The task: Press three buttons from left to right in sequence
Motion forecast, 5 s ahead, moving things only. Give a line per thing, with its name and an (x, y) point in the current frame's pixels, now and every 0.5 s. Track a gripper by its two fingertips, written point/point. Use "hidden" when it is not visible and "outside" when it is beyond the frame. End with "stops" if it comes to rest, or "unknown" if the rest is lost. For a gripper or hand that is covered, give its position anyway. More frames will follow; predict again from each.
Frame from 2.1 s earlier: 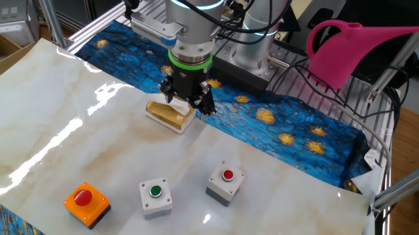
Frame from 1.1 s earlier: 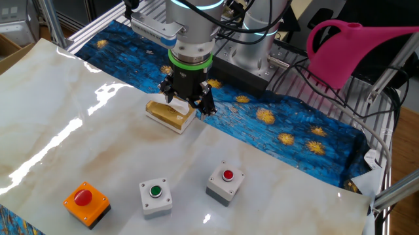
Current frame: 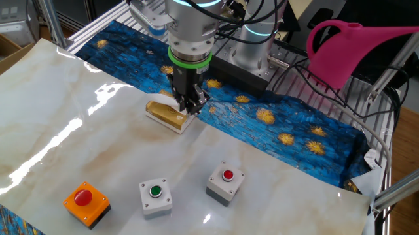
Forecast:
gripper: (189, 116)/(185, 112) (187, 114)/(187, 114) (188, 115)/(188, 115) (197, 119)/(197, 119) (202, 120)/(202, 120) (202, 120)/(202, 120) (202, 120)/(202, 120) (202, 120)/(202, 120) (202, 122)/(202, 122) (204, 133)/(204, 133) (204, 140)/(204, 140)

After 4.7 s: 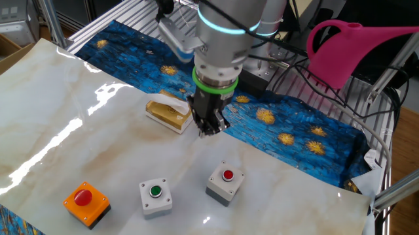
gripper: (204, 135)/(204, 135) (204, 141)/(204, 141) (203, 145)/(203, 145) (203, 145)/(203, 145) (203, 145)/(203, 145) (203, 145)/(203, 145) (207, 150)/(207, 150) (210, 157)/(210, 157) (214, 159)/(214, 159) stops

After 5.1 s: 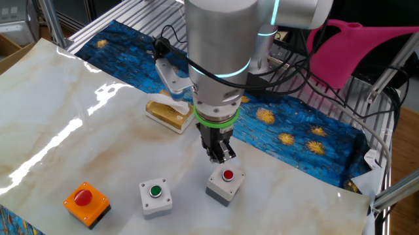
gripper: (216, 161)/(216, 161) (216, 161)/(216, 161) (215, 161)/(215, 161) (216, 160)/(216, 160) (216, 161)/(216, 161) (223, 161)/(223, 161) (226, 164)/(226, 164) stops

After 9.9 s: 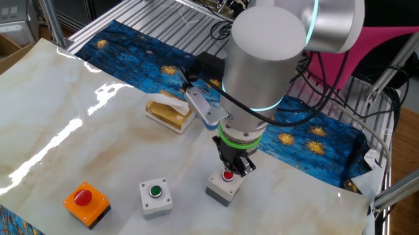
gripper: (231, 169)/(231, 169) (230, 169)/(230, 169) (232, 170)/(229, 167) (237, 177)/(224, 160) (236, 175)/(222, 157) (236, 177)/(217, 154) (234, 175)/(214, 153) (233, 175)/(212, 153) stops

